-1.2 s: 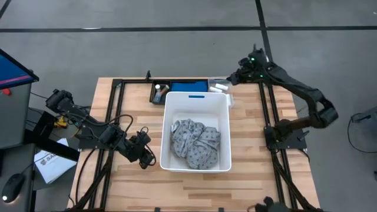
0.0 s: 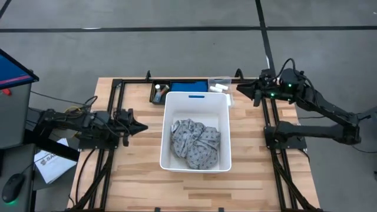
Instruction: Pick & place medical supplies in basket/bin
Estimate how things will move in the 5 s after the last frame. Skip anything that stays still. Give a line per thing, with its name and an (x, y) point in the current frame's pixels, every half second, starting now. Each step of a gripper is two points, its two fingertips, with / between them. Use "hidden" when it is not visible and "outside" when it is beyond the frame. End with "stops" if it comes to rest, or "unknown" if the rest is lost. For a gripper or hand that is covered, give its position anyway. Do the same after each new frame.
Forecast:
robot's right gripper: (236, 88)/(237, 86) (234, 94)/(235, 92) (233, 97)/(233, 94) (235, 98)/(234, 94) (240, 105)/(239, 100) (250, 117)/(249, 112) (241, 127)/(240, 123) (237, 128)/(237, 123) stops

